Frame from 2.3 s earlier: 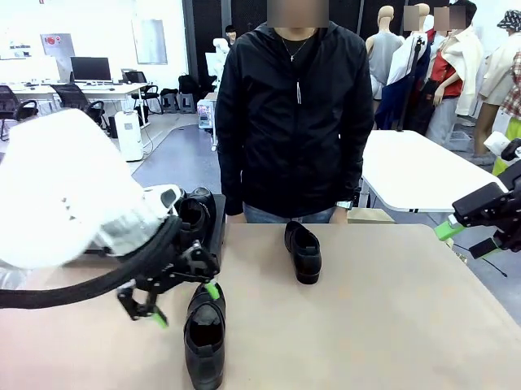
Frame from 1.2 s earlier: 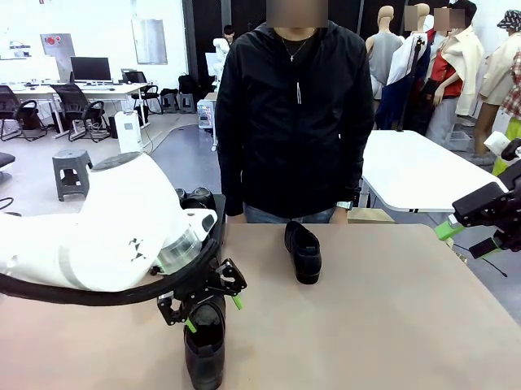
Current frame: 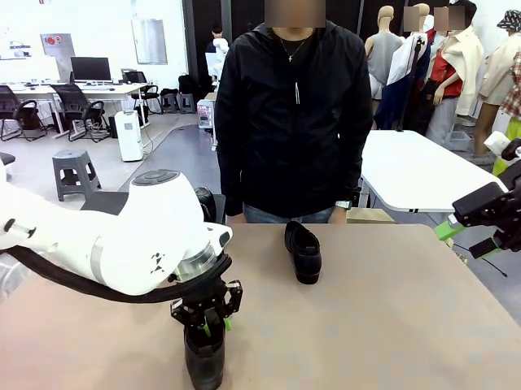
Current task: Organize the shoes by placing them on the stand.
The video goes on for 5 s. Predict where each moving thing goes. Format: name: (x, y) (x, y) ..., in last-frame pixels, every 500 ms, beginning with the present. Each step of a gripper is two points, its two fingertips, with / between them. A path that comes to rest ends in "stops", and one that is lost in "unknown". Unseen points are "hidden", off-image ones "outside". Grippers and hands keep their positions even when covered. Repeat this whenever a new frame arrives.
black leather shoe: (205, 336) (200, 337) (172, 332) (148, 311) (117, 275) (72, 235) (70, 203) (75, 199) (79, 201) (87, 202) (89, 204)
robot's left gripper: (229, 326)/(211, 332) (217, 331)/(215, 331) (206, 323)/(204, 324) (159, 306)/(157, 305) (157, 314)/(155, 313) (108, 256)/(106, 256) (72, 195)/(70, 194) (81, 195)/(79, 195) (86, 196)/(85, 196) (100, 198)/(99, 198) (97, 201)/(95, 201)

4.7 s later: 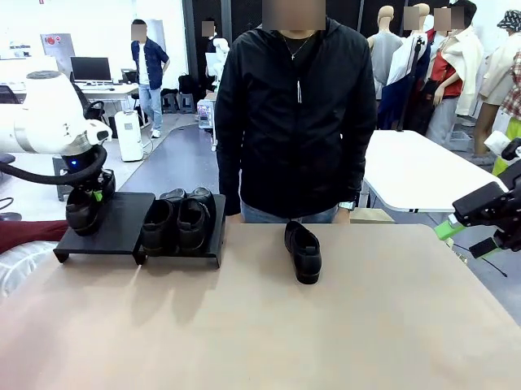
robot's left gripper: (99, 198)/(97, 198) (96, 203)/(94, 203) (103, 191)/(85, 190) (100, 182)/(68, 179) (25, 233)/(0, 233) (32, 238)/(33, 237) (15, 237)/(11, 237) stops
robot's right gripper: (473, 254)/(441, 234) (473, 254)/(441, 234) (473, 254)/(441, 234) (473, 255)/(440, 234) (473, 255)/(440, 234) (473, 255)/(440, 234) (473, 255)/(440, 234) (473, 255)/(440, 234) (458, 249)/(424, 232) (324, 217)/(287, 221) (318, 214)/(282, 220)

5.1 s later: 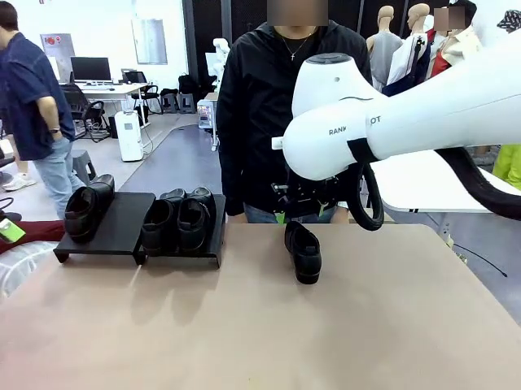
black leather shoe: (304, 252) (304, 252) (304, 252) (304, 252) (304, 252) (304, 252) (336, 237) (361, 269) (339, 290) (285, 304) (231, 318)
robot's right gripper: (317, 215)/(281, 221) (302, 243)/(270, 246) (296, 247)/(265, 248) (297, 248)/(269, 249) (295, 254)/(282, 254) (295, 252)/(294, 252) (324, 238)/(322, 239) (354, 283)/(352, 284) (339, 283)/(337, 284) (232, 317)/(230, 318) (203, 321)/(201, 321)

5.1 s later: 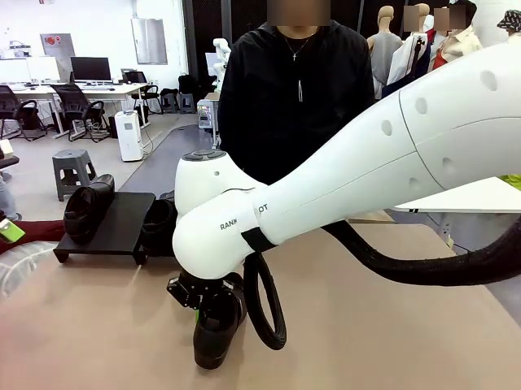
robot's left gripper: (18, 238)/(14, 238) (18, 238)/(14, 238) (18, 238)/(13, 238) (18, 238)/(13, 238) (18, 238)/(13, 238) (18, 238)/(13, 238) (18, 238)/(13, 238) (33, 238)/(24, 239) (168, 280)/(129, 286) (215, 309)/(174, 311) (211, 301)/(170, 302)
robot's right gripper: (201, 320)/(200, 320) (210, 324)/(192, 322) (274, 292)/(229, 291) (412, 247)/(379, 231) (476, 247)/(441, 222) (483, 244)/(448, 217) stops

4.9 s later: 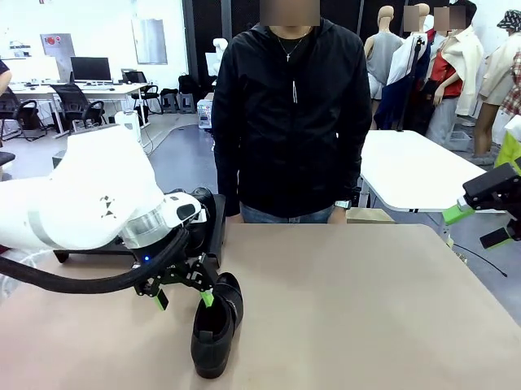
black leather shoe: (217, 326) (217, 326) (217, 326) (217, 326) (214, 327) (215, 327) (203, 304) (201, 308) (147, 244) (104, 182) (111, 187)
robot's left gripper: (210, 302)/(169, 304) (208, 310)/(167, 309) (211, 319)/(172, 318) (205, 323)/(184, 322) (198, 323)/(196, 323) (199, 320)/(197, 320) (179, 290)/(178, 289) (181, 314)/(179, 313) (135, 230)/(133, 229) (89, 188)/(87, 188) (96, 191)/(94, 192)

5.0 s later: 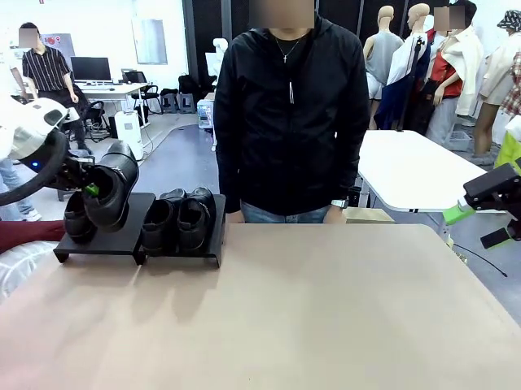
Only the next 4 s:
black leather shoe: (111, 187) (110, 182) (121, 199) (123, 210) stops
robot's left gripper: (96, 191)/(94, 192) (95, 186)/(94, 186) (109, 202)/(108, 202) (112, 207)/(107, 208) (119, 198)/(99, 200) (120, 188)/(89, 192) (56, 221)/(44, 227) stops

